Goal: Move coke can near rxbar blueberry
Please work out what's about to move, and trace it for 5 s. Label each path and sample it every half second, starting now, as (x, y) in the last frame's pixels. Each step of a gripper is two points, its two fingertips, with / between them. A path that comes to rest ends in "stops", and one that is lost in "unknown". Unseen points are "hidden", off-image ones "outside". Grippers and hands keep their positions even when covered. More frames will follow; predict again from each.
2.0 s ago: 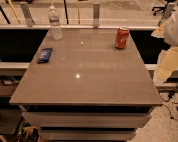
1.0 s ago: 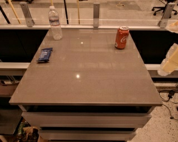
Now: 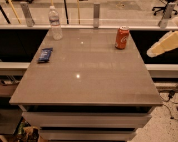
robot gripper with yellow fingers: (149, 54)/(172, 20) (141, 49)/(165, 20) (137, 48)/(161, 21) (135, 48)/(160, 22) (133, 47)/(157, 24) (129, 47)/(153, 27) (126, 47)/(149, 29) (124, 47)/(145, 29) (121, 45)/(141, 28) (118, 43)/(136, 27) (116, 42)/(133, 28)

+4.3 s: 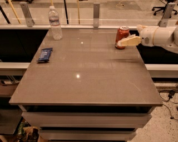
red coke can: (122, 38) (122, 38) (122, 38) (121, 38) (120, 38) (120, 38) (118, 38) (116, 38) (111, 37) (103, 38) (95, 39)
robot gripper with yellow fingers: (119, 44)/(138, 27) (117, 42)/(134, 27) (115, 41)/(130, 28) (114, 39)/(123, 30) (114, 37)/(118, 32) (113, 37)/(117, 32) (112, 37)/(116, 32) (110, 37)/(114, 32) (104, 37)/(108, 31) (96, 38)/(100, 31) (87, 40)/(92, 33)

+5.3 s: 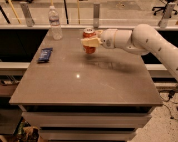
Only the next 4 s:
red coke can: (89, 41) (80, 43) (73, 43) (67, 45) (62, 47) (62, 48) stops
robot gripper with yellow fingers: (82, 41)/(86, 35) (73, 43)/(77, 36) (65, 44)/(70, 37) (59, 46)/(64, 38) (55, 48)/(59, 41) (54, 49)/(59, 41) (53, 49)/(58, 42) (52, 50)/(58, 41) (51, 54)/(60, 39)

